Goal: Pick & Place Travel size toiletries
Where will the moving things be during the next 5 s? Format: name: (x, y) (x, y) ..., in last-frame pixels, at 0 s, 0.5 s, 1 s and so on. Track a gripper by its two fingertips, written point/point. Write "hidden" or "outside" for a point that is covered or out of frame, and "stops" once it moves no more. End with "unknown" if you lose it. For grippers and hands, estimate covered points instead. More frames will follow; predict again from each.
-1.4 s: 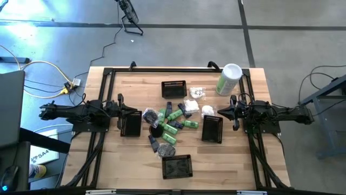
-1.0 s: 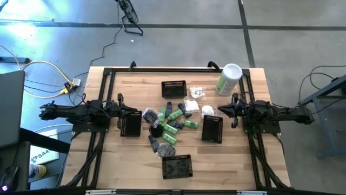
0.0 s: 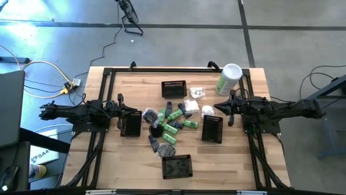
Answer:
robot's right gripper: (213, 106)/(213, 106) (204, 107)/(204, 106) (199, 109)/(199, 109) (196, 111)/(196, 111) (192, 114)/(192, 114) (191, 116)/(192, 109) (193, 117)/(195, 107) (191, 114)/(192, 106) (190, 113)/(191, 106) (190, 110)/(190, 108) (191, 105)/(191, 105)

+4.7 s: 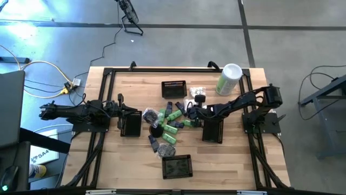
clear bag of white cotton swabs: (191, 105) (189, 100) (189, 94) (187, 93) (185, 92) (185, 91) (188, 95) (193, 101) (199, 109) (197, 110) (195, 107)
robot's left gripper: (138, 111)/(138, 112) (138, 111)/(138, 112) (138, 111)/(138, 112) (138, 111)/(138, 112) (138, 111)/(138, 112) (138, 111)/(138, 112) (138, 111)/(138, 112) (138, 111)/(138, 112) (138, 111)/(138, 112) (137, 108)/(137, 109) (136, 104)/(136, 111)
robot's right gripper: (191, 108)/(191, 108) (190, 102)/(190, 102) (191, 97)/(191, 97) (190, 97)/(190, 97) (189, 94)/(189, 94) (189, 94)/(189, 94) (190, 96)/(190, 96) (200, 106)/(200, 106) (203, 113)/(203, 113) (199, 110)/(199, 110) (198, 107)/(198, 107)

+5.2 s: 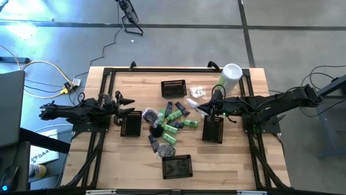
clear bag of white cotton swabs: (195, 106) (193, 106) (187, 108) (186, 109) (184, 109) (176, 111) stops
robot's left gripper: (135, 102)/(135, 109) (138, 102)/(138, 109) (143, 103)/(143, 109) (151, 103)/(152, 111) (157, 98)/(157, 105) (160, 98)/(159, 106) (167, 103)/(164, 110) (171, 106)/(168, 114) (174, 109)/(171, 116) (177, 110)/(175, 118) (177, 113)/(175, 117)
robot's right gripper: (197, 107)/(198, 107) (195, 107)/(195, 107) (192, 110)/(192, 110) (192, 112)/(192, 112) (190, 111)/(190, 111) (182, 112)/(182, 112) stops

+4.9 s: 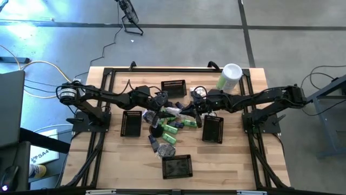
clear bag of white cotton swabs: (174, 112) (174, 112) (175, 112) (176, 112) (176, 112) (176, 109) (175, 95) (172, 85) (173, 86) (173, 89) (174, 90)
robot's left gripper: (177, 112)/(175, 117) (176, 114)/(176, 116) (176, 114)/(176, 115) (176, 114)/(176, 116) (176, 114)/(176, 116) (176, 113)/(176, 115) (175, 93)/(175, 95) (170, 85)/(171, 86) (171, 88)/(172, 90) (171, 87)/(173, 90) (173, 85)/(175, 89)
robot's right gripper: (179, 112)/(179, 112) (179, 111)/(179, 111) (179, 112)/(179, 107) (187, 113)/(187, 105) (195, 113)/(195, 106) (196, 112)/(196, 107) (197, 110)/(197, 107) stops

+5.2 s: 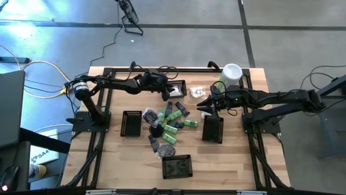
robot's left gripper: (174, 87)/(175, 90) (175, 88)/(175, 88) (175, 95)/(175, 95) (177, 103)/(177, 103) (176, 111)/(176, 111) (160, 107)/(160, 107) (149, 108)/(149, 108) stops
robot's right gripper: (197, 108)/(197, 105) (197, 108)/(197, 105) (197, 108)/(197, 105) (197, 108)/(197, 105) (197, 108)/(197, 105) (197, 106)/(197, 103) (197, 106)/(197, 103) (197, 106)/(197, 103) (195, 105)/(195, 102) (189, 111)/(191, 103) (190, 116)/(193, 109)

